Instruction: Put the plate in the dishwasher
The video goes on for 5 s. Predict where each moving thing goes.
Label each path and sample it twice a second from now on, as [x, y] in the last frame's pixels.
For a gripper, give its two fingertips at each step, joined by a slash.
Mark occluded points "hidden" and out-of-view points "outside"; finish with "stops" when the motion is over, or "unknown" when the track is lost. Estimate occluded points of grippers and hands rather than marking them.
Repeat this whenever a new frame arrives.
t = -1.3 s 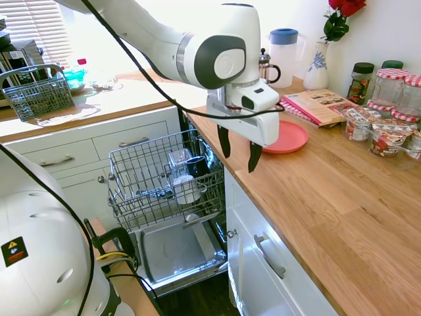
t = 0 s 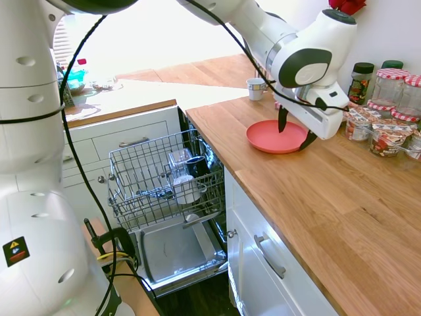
red plate: [278, 136] [277, 136] [276, 135] [276, 133] [259, 130] [217, 124] [174, 119] [149, 129] [142, 157] [140, 172] [136, 176]
robot gripper: [280, 132]/[300, 150] [282, 135]/[299, 153] [287, 138]/[297, 149] [291, 140]/[295, 147] [276, 136]/[277, 139] [231, 120]/[233, 122] [186, 105]/[188, 105] [156, 109]/[158, 109] [141, 137]/[143, 136] [135, 155]/[137, 153] [125, 159]/[130, 157]

